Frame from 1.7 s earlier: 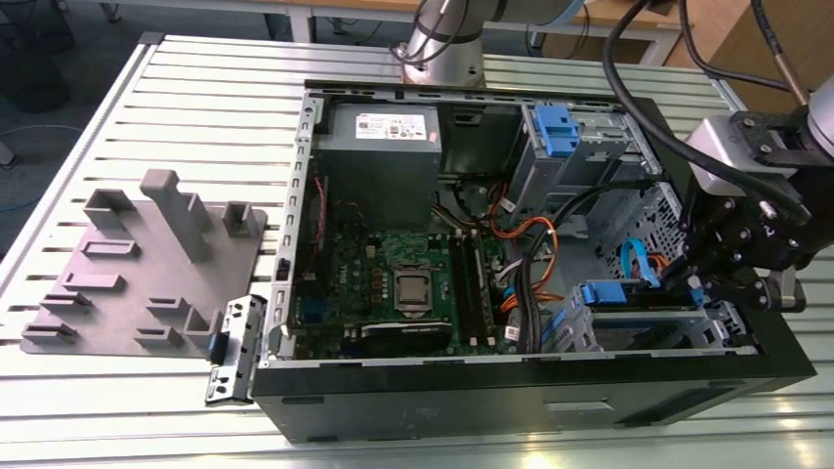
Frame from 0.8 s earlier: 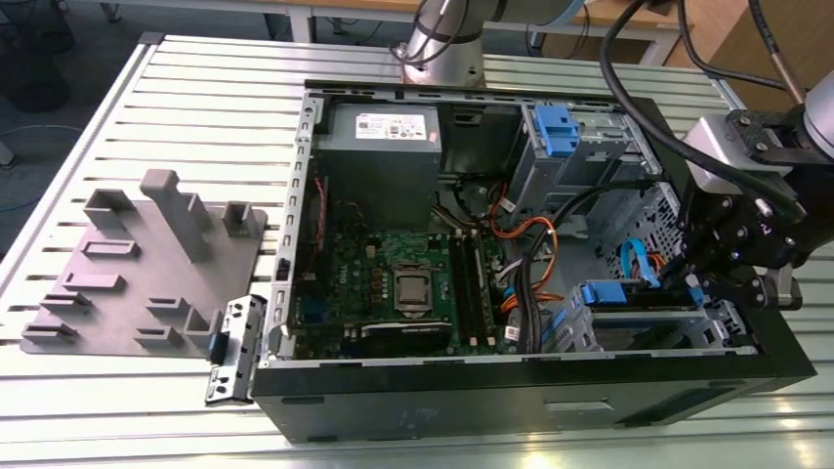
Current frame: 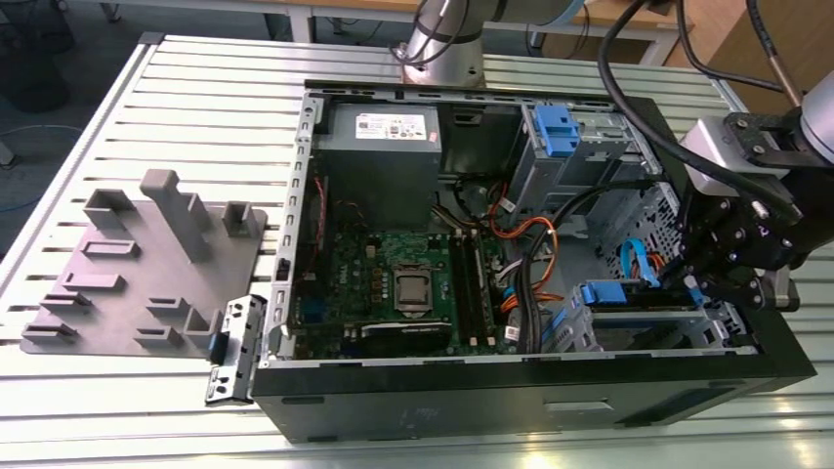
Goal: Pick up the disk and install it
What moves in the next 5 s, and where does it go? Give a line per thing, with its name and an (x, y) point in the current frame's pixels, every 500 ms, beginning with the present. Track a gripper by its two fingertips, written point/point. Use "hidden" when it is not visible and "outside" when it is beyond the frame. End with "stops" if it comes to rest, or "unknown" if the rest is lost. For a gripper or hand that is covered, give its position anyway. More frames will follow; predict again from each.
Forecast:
black robot gripper: (659, 278)/(663, 285) (659, 278)/(663, 286) (659, 279)/(663, 287) (658, 279)/(662, 287) (657, 277)/(662, 288) (656, 275)/(662, 291) (654, 273)/(662, 294) (659, 267)/(667, 292) (670, 255)/(679, 281) (678, 247)/(687, 274) (674, 244)/(683, 271)

